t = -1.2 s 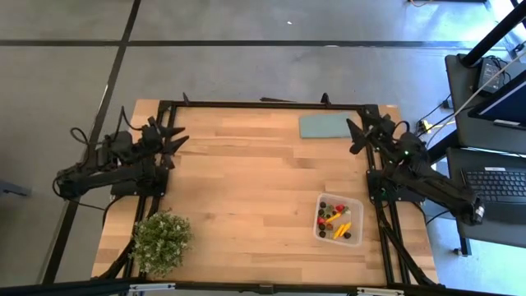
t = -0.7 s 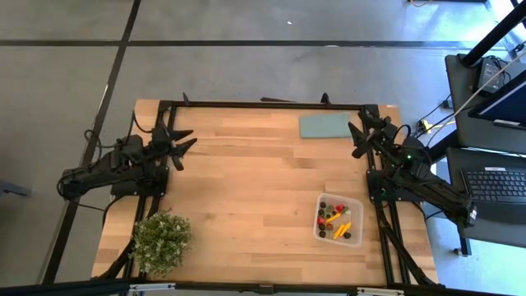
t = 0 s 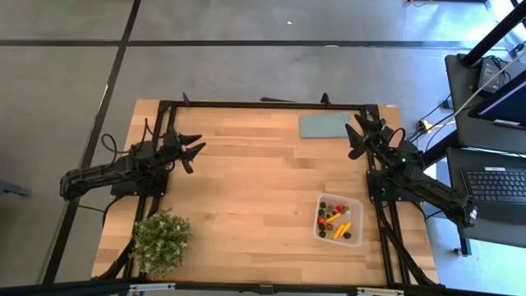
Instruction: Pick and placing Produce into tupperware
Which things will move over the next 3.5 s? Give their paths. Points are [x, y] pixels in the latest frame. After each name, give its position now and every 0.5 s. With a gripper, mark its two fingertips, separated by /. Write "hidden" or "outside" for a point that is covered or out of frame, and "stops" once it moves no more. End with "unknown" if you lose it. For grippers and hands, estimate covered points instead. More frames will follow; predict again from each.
robot's right gripper: [346, 125]/[354, 115] [341, 129]/[349, 120] [338, 132]/[346, 124] stops

